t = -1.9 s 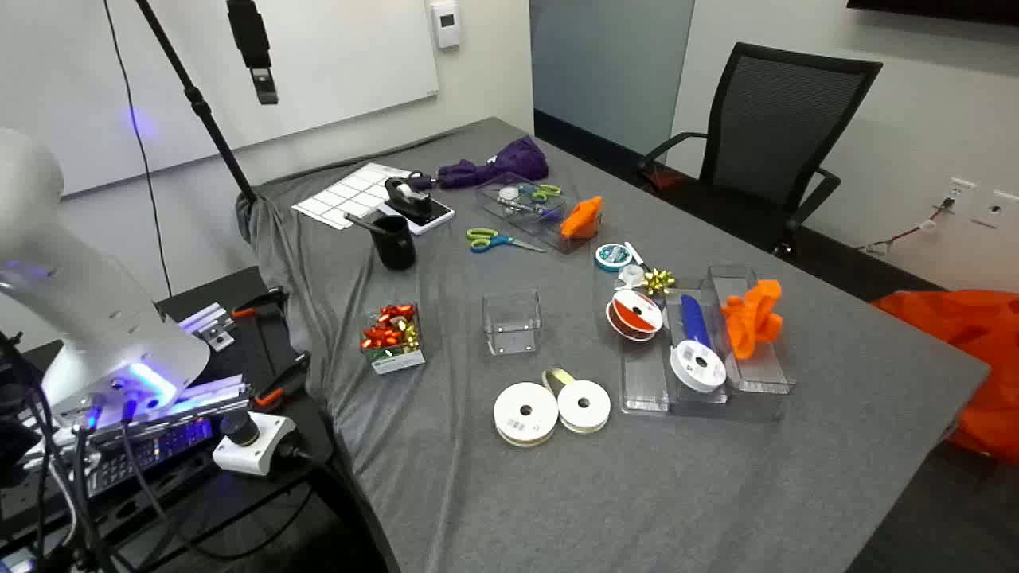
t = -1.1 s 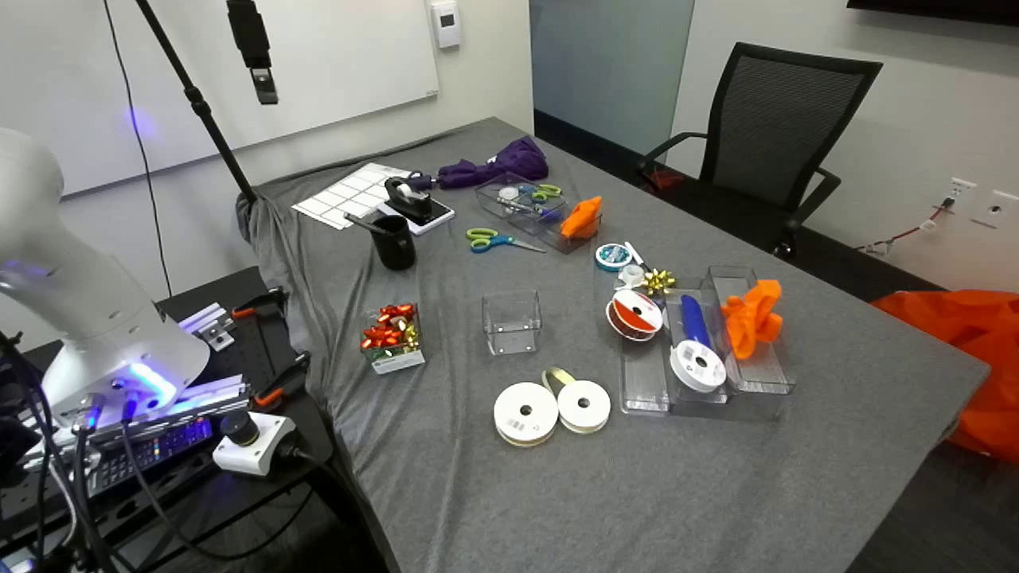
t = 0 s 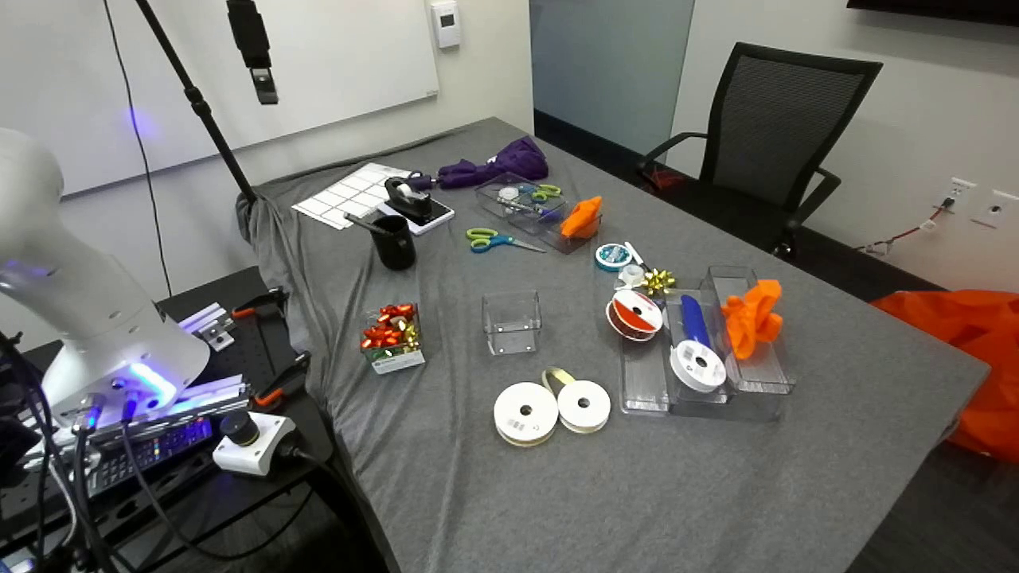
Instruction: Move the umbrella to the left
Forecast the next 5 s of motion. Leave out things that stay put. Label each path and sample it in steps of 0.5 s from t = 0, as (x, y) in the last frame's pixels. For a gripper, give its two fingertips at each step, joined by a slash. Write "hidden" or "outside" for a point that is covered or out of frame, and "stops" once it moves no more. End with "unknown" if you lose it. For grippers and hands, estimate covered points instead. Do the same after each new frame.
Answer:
gripper: (273, 99)/(270, 92) (273, 99)/(270, 92) (273, 99)/(270, 92) (273, 99)/(270, 92) (273, 99)/(270, 92) (287, 105)/(294, 97) (301, 107)/(323, 93) (331, 92)/(358, 70) (365, 88)/(389, 64) (375, 85)/(394, 60) (385, 80)/(405, 55)

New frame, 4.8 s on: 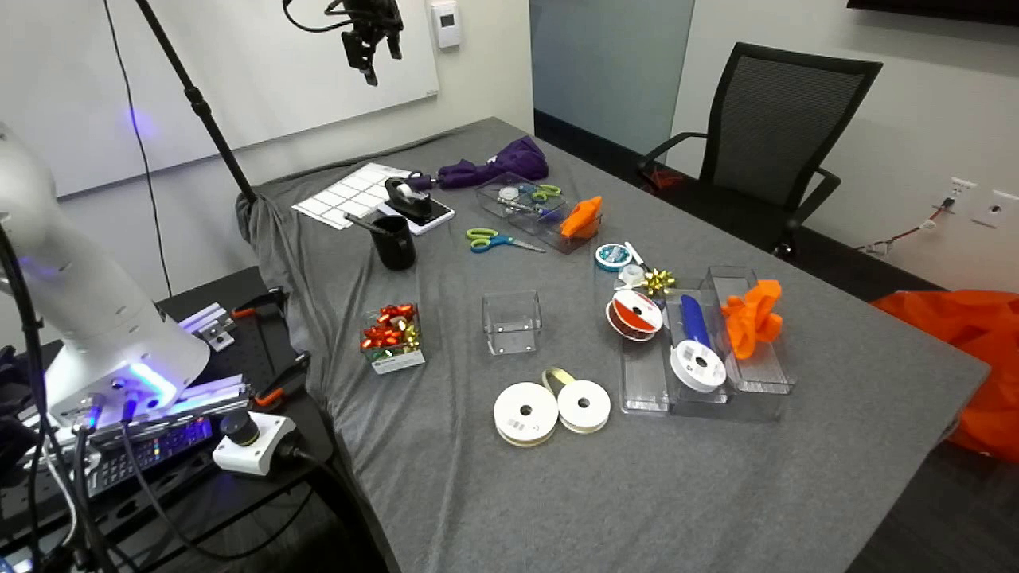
gripper: (377, 82)/(398, 57) (404, 90)/(420, 66) (430, 110)/(437, 88) (442, 115)/(444, 96) (445, 144)/(445, 128) (454, 165)/(452, 150) (459, 177)/(457, 163) (461, 181)/(457, 168) (464, 183)/(458, 169) stops

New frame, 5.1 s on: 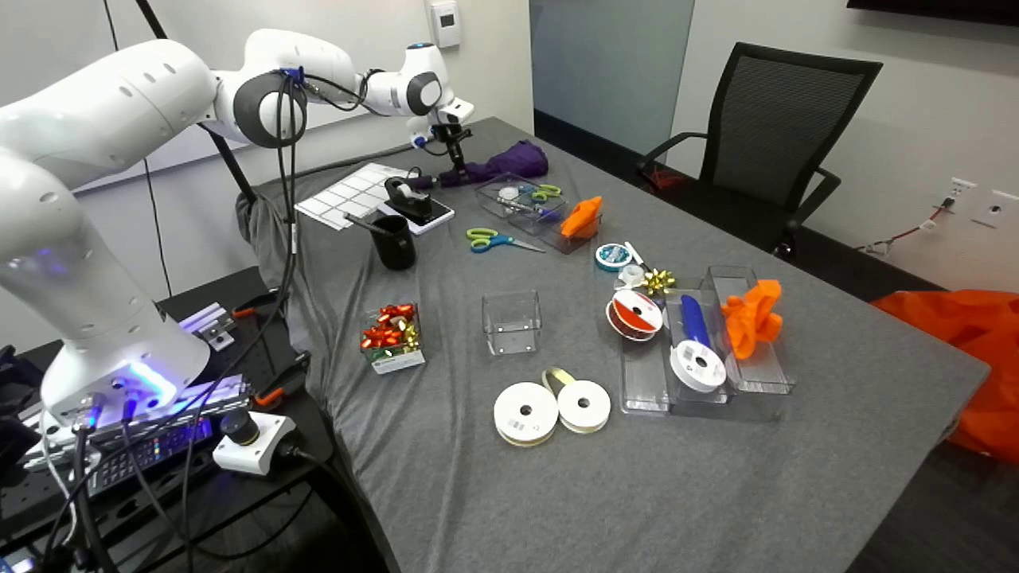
gripper: (465, 179)/(463, 173) (464, 178)/(462, 173) (462, 169)/(460, 164) (467, 166)/(465, 160) (482, 159)/(478, 145) (479, 175)/(474, 161) (477, 182)/(473, 168) (473, 183)/(470, 168) (472, 185)/(470, 172) (471, 186)/(470, 180) (469, 186)/(469, 181)

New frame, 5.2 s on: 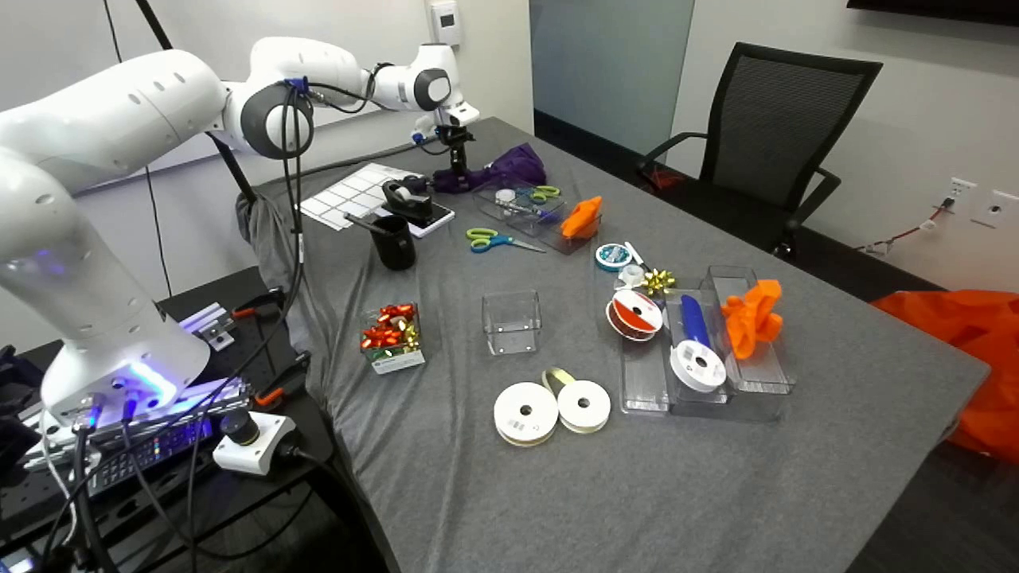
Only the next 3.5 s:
purple folded umbrella: (484, 172) (471, 163) (459, 155) (448, 143) (439, 135) (430, 139) (422, 143) (417, 145)
gripper: (465, 186)/(465, 182) (454, 171)/(455, 167) (445, 156)/(445, 152) (439, 144)/(436, 140) (433, 133)/(427, 130) (422, 139)/(415, 137) (418, 145)/(410, 143) (418, 154)/(403, 151)

